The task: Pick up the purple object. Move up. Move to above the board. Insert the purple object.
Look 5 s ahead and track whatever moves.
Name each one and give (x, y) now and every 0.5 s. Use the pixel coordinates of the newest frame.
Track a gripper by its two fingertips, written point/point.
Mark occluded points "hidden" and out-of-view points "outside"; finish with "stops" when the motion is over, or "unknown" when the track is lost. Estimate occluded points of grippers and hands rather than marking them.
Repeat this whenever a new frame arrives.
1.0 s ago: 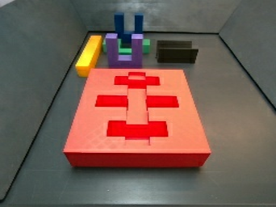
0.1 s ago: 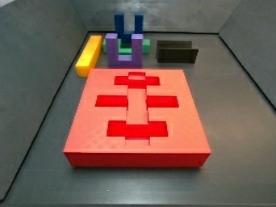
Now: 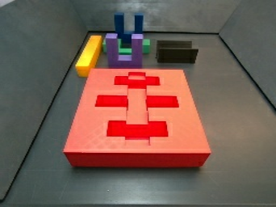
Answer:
purple U-shaped block: (125, 53) (125, 53) (125, 53) (125, 53) (125, 53) (125, 53) (125, 53) (126, 52) (126, 53) (124, 53) (124, 37)
gripper: outside (158, 3)/(127, 3) (165, 16)/(133, 17) (161, 26)/(130, 27) (158, 34)/(127, 33) (155, 40)/(126, 38) (153, 45)/(124, 43) (147, 44)/(133, 44) (146, 46)/(132, 45) (144, 47)/(130, 46) (144, 30)/(130, 29)

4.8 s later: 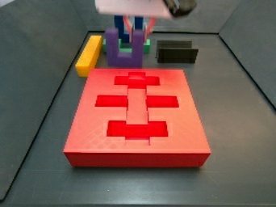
purple U-shaped block: (125, 49) (122, 18) hidden hidden hidden (128, 3) (147, 45) (159, 73) (146, 91) (143, 96) (141, 101)
gripper: (145, 41)/(131, 40) (145, 5)/(129, 4) outside outside outside outside (194, 21)/(161, 21) (201, 58)/(172, 57) (185, 78)/(158, 78) (179, 92)/(153, 92) (177, 96)/(151, 94)

